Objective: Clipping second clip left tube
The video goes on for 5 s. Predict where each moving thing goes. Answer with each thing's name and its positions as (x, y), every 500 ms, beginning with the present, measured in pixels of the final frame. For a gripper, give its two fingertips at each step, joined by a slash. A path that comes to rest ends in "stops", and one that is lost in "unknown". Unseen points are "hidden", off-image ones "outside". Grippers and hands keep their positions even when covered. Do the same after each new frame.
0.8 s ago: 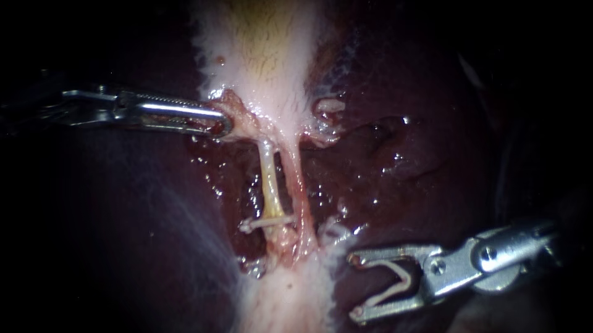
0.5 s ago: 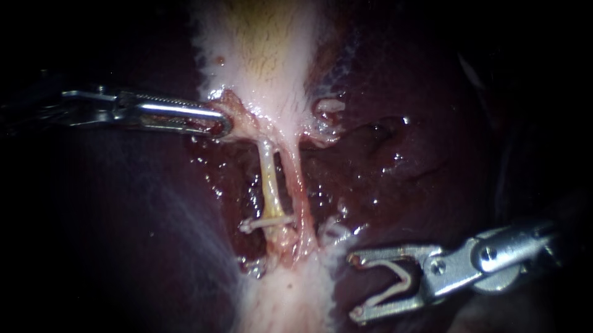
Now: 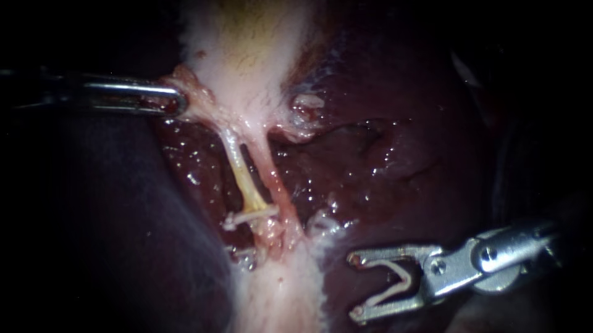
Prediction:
white surgical clip: (386, 283) (386, 283) (350, 252) (309, 221) (276, 200) (266, 196) (257, 201) (247, 201) (242, 210) (237, 220) (233, 229)
yellowish duct tube: (246, 181) (233, 174) (233, 174) (233, 174) (233, 174) (233, 174) (233, 174) (233, 174) (233, 179) (230, 186) (227, 193)
left gripper: (186, 98)/(183, 108) (172, 86)/(170, 96) (172, 86)/(170, 96) (172, 86)/(170, 96) (173, 87)/(170, 97) (174, 88)/(171, 99) (175, 89)/(172, 99) (176, 90)/(173, 100) (176, 90)/(173, 100) (176, 92)/(173, 102) (175, 95)/(173, 105)
right gripper: (352, 259)/(356, 316) (352, 259)/(356, 316) (317, 231)/(318, 286) (278, 203)/(276, 255) (248, 183)/(243, 232) (245, 180)/(236, 226) (240, 187)/(230, 231) (225, 186)/(220, 231) (218, 195)/(213, 238) (210, 210)/(208, 247) (203, 226)/(203, 254)

